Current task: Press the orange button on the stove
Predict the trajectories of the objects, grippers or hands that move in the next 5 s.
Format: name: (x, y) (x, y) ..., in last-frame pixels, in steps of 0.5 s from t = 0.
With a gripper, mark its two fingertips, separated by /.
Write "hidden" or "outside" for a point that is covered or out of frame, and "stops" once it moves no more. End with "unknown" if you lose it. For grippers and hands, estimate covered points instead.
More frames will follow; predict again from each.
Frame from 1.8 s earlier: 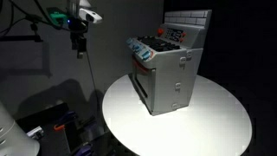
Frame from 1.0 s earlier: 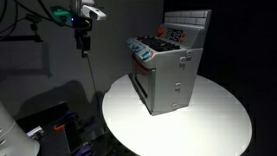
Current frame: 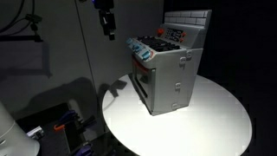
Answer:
gripper: (112, 40)/(107, 36) (129, 37)/(124, 35) (133, 37)/(129, 35) (133, 37)/(129, 35) (140, 33)/(134, 30) (154, 30)/(148, 28) (168, 33)/(163, 31) (178, 34)/(173, 32) (182, 36)/(177, 33) (185, 37)/(180, 34) (187, 37)/(181, 34)

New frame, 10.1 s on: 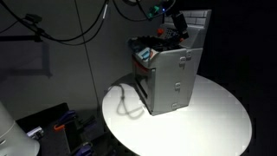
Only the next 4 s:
gripper: (186, 38)/(182, 35) (187, 38)/(183, 35) (188, 39)/(184, 36) (188, 39)/(183, 35) (180, 37)/(176, 34) (164, 38)/(160, 35) (147, 35)/(143, 31) (134, 23)/(128, 21) (127, 12)/(121, 12)

